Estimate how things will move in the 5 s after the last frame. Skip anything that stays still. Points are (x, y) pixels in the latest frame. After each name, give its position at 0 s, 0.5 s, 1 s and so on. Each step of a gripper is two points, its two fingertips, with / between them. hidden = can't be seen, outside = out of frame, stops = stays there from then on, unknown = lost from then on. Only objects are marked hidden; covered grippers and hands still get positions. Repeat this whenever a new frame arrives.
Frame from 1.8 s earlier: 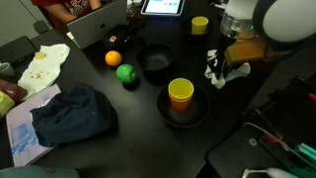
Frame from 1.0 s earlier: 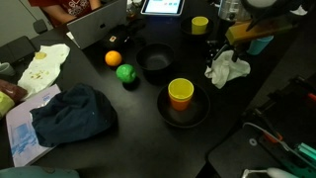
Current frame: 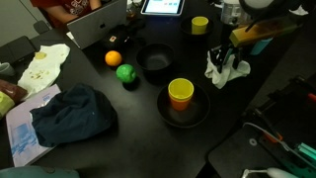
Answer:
white cloth: (225, 69) (227, 69) (225, 67) (215, 64) (205, 58) (204, 48) (215, 42) (216, 41) (207, 39) (195, 34) (202, 33)
gripper: (235, 67)/(220, 71) (228, 71)/(226, 72) (224, 68)/(223, 69) (211, 57)/(210, 57) (199, 36)/(198, 37) (204, 22)/(203, 22) (224, 15)/(223, 15) (225, 19)/(224, 19) (206, 10)/(205, 11) outside outside

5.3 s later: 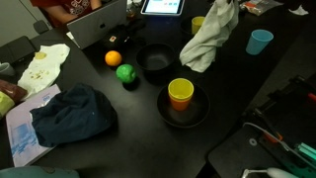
white cloth: (209, 39) (214, 43) (216, 46) (215, 53) stops
gripper: (232, 2)/(231, 2) (242, 15)/(240, 15) (247, 26)/(246, 27) (248, 29)/(234, 35) (238, 39)/(217, 51) (222, 51)/(207, 61) (215, 54)/(203, 65) (213, 52)/(202, 64) (211, 57)/(203, 67) (207, 61)/(205, 64) (207, 59)/(202, 63)

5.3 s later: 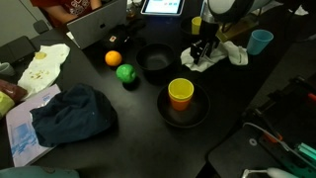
white cloth: (214, 54) (214, 54) (214, 55) (213, 57) (206, 55) (200, 51) (197, 43) (195, 36) (200, 38) (210, 44) (213, 46)
red toy strawberry: hidden hidden hidden hidden hidden (188, 61) (188, 76) (187, 83) (185, 79) stops
gripper: (206, 58)/(196, 64) (200, 58)/(195, 60) (200, 63)/(200, 63) (200, 65)/(199, 65) (196, 48)/(195, 48) (195, 20)/(194, 19) outside outside outside (225, 18)/(225, 19) (237, 21)/(236, 22)

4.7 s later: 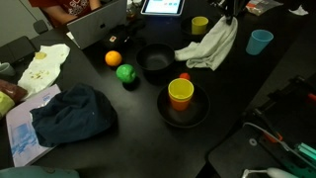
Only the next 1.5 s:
white cloth: (211, 46) (212, 48) (211, 53) (211, 53)
gripper: (230, 22)/(229, 23) (242, 22)/(241, 22) (240, 27)/(227, 32) (237, 39)/(214, 49)

